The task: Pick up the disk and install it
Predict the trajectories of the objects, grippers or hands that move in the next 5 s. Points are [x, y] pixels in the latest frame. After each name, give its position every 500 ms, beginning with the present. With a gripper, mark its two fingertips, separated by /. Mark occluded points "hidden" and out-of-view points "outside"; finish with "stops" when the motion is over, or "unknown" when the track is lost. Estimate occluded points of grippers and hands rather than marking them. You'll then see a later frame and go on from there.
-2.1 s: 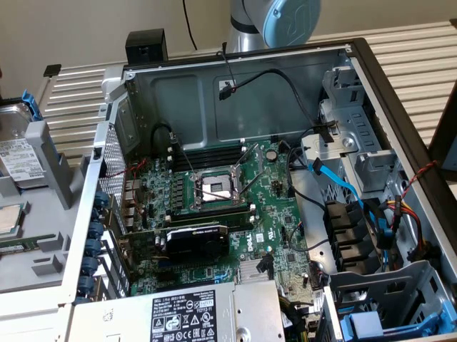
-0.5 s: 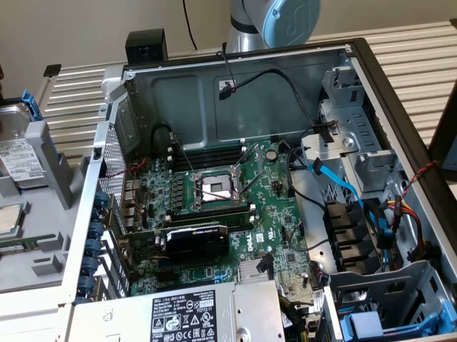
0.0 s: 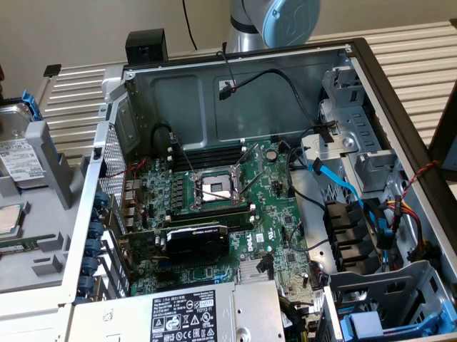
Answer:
robot gripper: [0, 120]/[1, 105] [0, 121]/[1, 107] [0, 124]/[1, 110] [0, 130]/[1, 118] [0, 131]/[1, 118] [0, 131]/[1, 119] [0, 132]/[1, 120] [0, 133]/[1, 121] [0, 134]/[1, 122] outside outside

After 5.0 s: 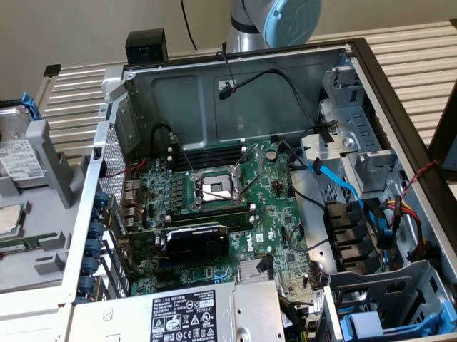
hard disk in blue caddy: [14, 146] [14, 147] [13, 148] [13, 148] [13, 148] [12, 146] [11, 144] [10, 141] [8, 135] [6, 129] [5, 124]

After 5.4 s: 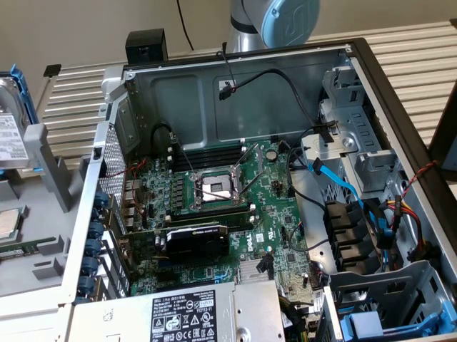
hard disk in blue caddy: [4, 120] [2, 112] [1, 104] [0, 96] [0, 86] [0, 76] [0, 69] [0, 59] [1, 49] [2, 39] [3, 34]

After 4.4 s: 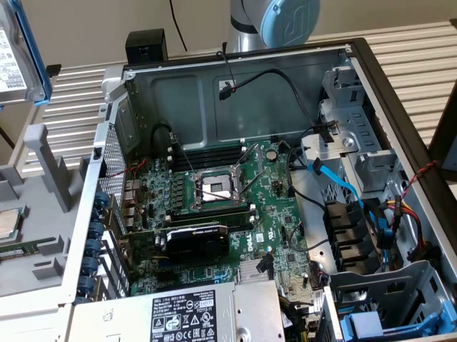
hard disk in blue caddy: [1, 41] [3, 35] [5, 29] [6, 24] [12, 19] [18, 14] [25, 9] [33, 7] [41, 5] [46, 5] [52, 6]

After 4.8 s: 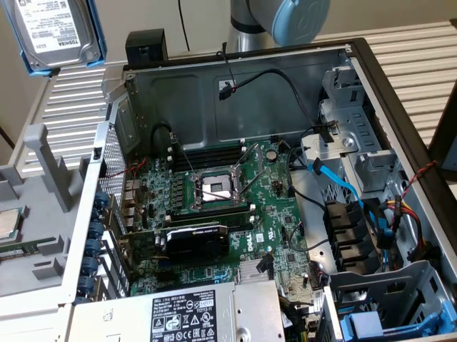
hard disk in blue caddy: [49, 6] [56, 7] [64, 8] [72, 10] [84, 11] [97, 11] [107, 16] [116, 20] [130, 23] [143, 26] [156, 31]

